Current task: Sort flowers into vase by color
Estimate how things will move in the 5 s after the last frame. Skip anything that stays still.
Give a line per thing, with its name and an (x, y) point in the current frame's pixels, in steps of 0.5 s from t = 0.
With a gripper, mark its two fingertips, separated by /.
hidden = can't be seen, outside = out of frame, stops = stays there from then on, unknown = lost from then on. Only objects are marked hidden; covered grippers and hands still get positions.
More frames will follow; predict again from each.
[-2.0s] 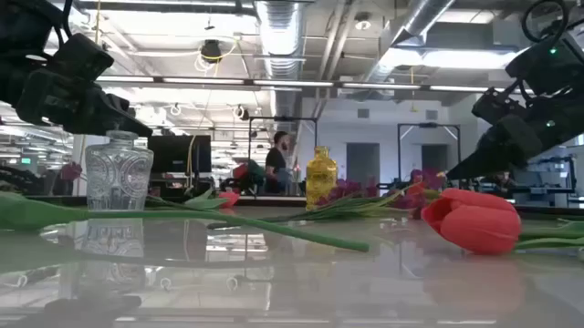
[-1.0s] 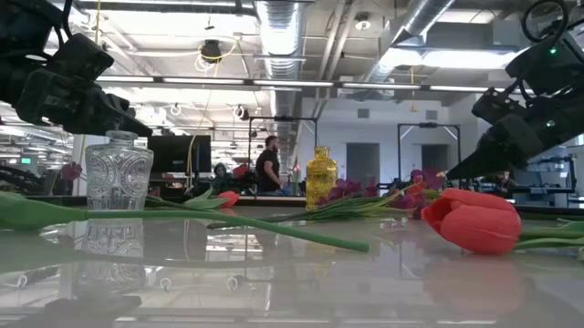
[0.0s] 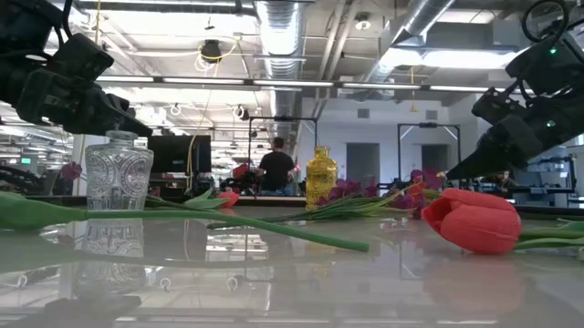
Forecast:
purple flower sprig: (360, 200) (360, 200) (360, 200) (360, 200) (360, 200) (360, 200) (352, 201) (348, 201) (324, 32) (318, 23) (334, 30)
robot's left gripper: (149, 133)/(149, 133) (161, 93)/(161, 93) (167, 69)/(167, 69) (158, 103)/(158, 103) (147, 120)/(147, 120) (143, 128)/(143, 128) (142, 131)/(142, 131) (140, 134)/(140, 134) (141, 134)/(141, 134) (150, 136)/(150, 136) (152, 53)/(152, 53)
robot's right gripper: (448, 179)/(448, 179) (431, 145)/(431, 146) (387, 76)/(387, 79) (311, 121)/(313, 122) (301, 185)/(308, 189) (306, 183)/(344, 195) (314, 187)/(347, 196) (312, 221)/(332, 226) (323, 58)/(323, 58) (316, 34)/(317, 34) (333, 44)/(333, 44)

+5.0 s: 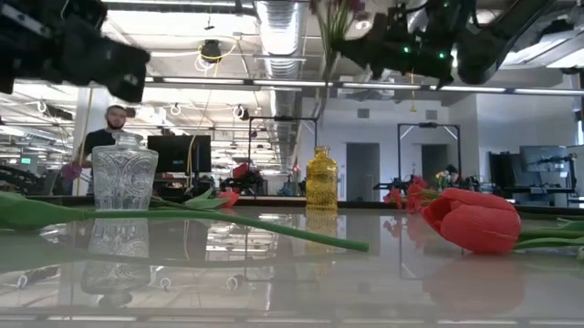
purple flower sprig: (334, 30) (340, 41) (334, 49) (328, 69) (326, 89) (326, 109) (328, 111) (329, 111) stops
robot's left gripper: (152, 53)/(152, 53) (173, 100)/(173, 100) (173, 100)/(173, 100) (173, 100)/(173, 100) (173, 100)/(173, 100) (173, 99)/(173, 99) (173, 99)/(173, 99) (172, 94)/(172, 94) (161, 96)/(161, 96) (151, 112)/(151, 112) (168, 104)/(168, 104)
robot's right gripper: (333, 44)/(333, 44) (338, 61)/(338, 62) (332, 69)/(333, 69) (329, 88)/(330, 89) (318, 112)/(323, 119) (336, 111)/(339, 120) (352, 64)/(348, 81) (344, 2)/(327, 25) (362, 25)/(347, 53) (402, 105)/(392, 123) (322, 121)/(325, 136)

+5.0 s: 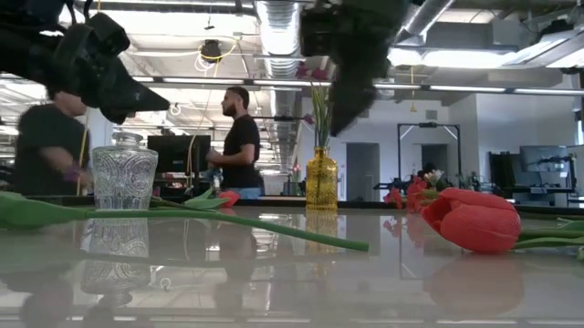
purple flower sprig: (119, 190) (119, 190) (119, 190) (128, 171) (138, 152) (190, 96) hidden hidden (194, 13) (194, 13) (178, 10)
robot's left gripper: (168, 104)/(168, 104) (161, 114)/(161, 114) (160, 117)/(160, 117) (159, 119)/(159, 119) (158, 121)/(158, 121) (155, 120)/(155, 120) (167, 94)/(167, 94) (172, 18)/(167, 14) (193, 13)/outside (212, 18)/(204, 4) (198, 20)/(197, 20)
robot's right gripper: (322, 121)/(325, 136) (217, 144)/(233, 153) (175, 180)/(192, 186) (173, 212)/(189, 214) (187, 197)/(189, 197) (236, 106)/(237, 106) (264, 25)/(264, 27) outside outside outside outside

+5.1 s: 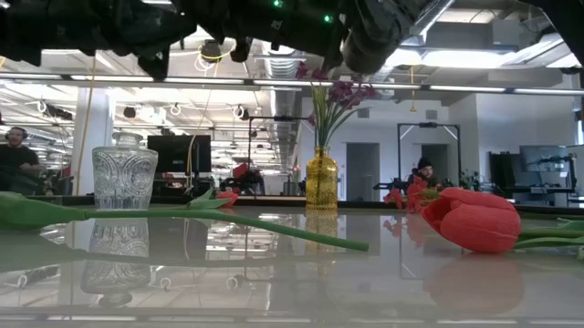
purple flower sprig: (173, 9) (168, 27) (172, 32) (210, 36) (269, 39) (328, 41) (327, 48) (324, 59) (320, 74) (316, 80) (314, 83)
robot's left gripper: (192, 27)/(192, 27) (178, 55)/(178, 55) (177, 59)/(174, 55) (174, 56)/(163, 41) (173, 54)/(167, 40) stops
robot's right gripper: outside/(172, 0) outside/(170, 4) (168, 5)/(169, 6) outside (304, 59)/(305, 59) (316, 86)/(316, 86) (316, 91)/(316, 91) (318, 110)/(319, 110) (318, 132)/(320, 132) (319, 137)/(324, 137) (331, 127)/(342, 130)

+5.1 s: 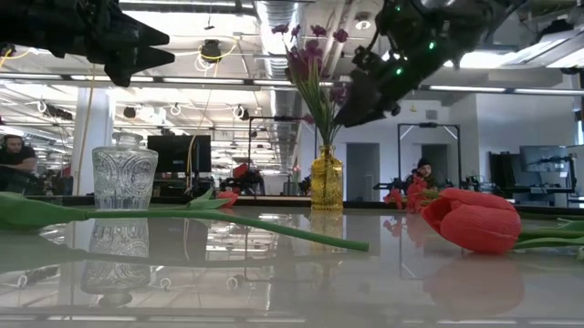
purple flower sprig: (313, 84) (313, 84) (313, 84) (317, 93) (324, 106) stops
red tulip with green leaves: (572, 228) (572, 228) (572, 228) (572, 228) (572, 228) (572, 228) (572, 228) (572, 228) (572, 228) (572, 228) (557, 196)
robot's left gripper: (173, 58)/(168, 43) (168, 82)/(164, 68) (168, 81)/(164, 68) (168, 82)/(164, 68) (168, 83)/(164, 69) (167, 85)/(163, 71) (155, 87)/(137, 69) (160, 82)/(138, 64) (159, 80)/(135, 62) (160, 81)/(137, 63) (166, 85)/(147, 70)
robot's right gripper: (334, 123)/(345, 126) (404, 122)/(406, 131) (307, 89)/(309, 91) (291, 92)/(291, 92) (314, 103)/(314, 103) (328, 75)/(328, 75) (428, 39)/(428, 40) (578, 69)/(557, 77) outside outside outside

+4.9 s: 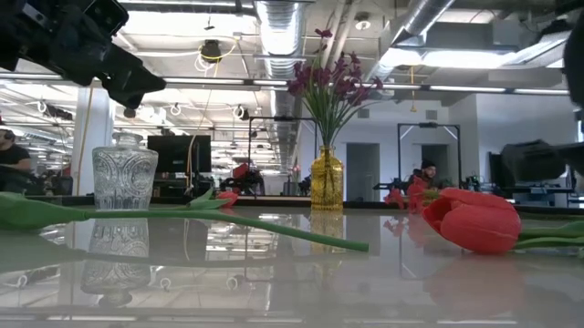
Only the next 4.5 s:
red tulip with green leaves: (572, 228) (497, 68) (374, 9) (370, 18) (362, 27) (360, 31) (360, 34) (359, 36) (349, 33) (349, 35)
robot's left gripper: (164, 84)/(143, 67) (169, 84)/(151, 68) (168, 82)/(150, 67) (168, 83)/(151, 67) (166, 91)/(148, 76) (166, 90)/(149, 76) (166, 90)/(149, 76) (166, 90)/(149, 77) (167, 90)/(149, 77) (165, 97)/(148, 85)
robot's right gripper: outside (498, 125)/(498, 125) (365, 23)/(365, 23) (353, 57)/(353, 57) (344, 71)/(344, 71) (346, 78)/(346, 78) (347, 83)/(347, 83) (348, 91)/(348, 91) (343, 80)/(343, 80) (340, 91)/(340, 91)

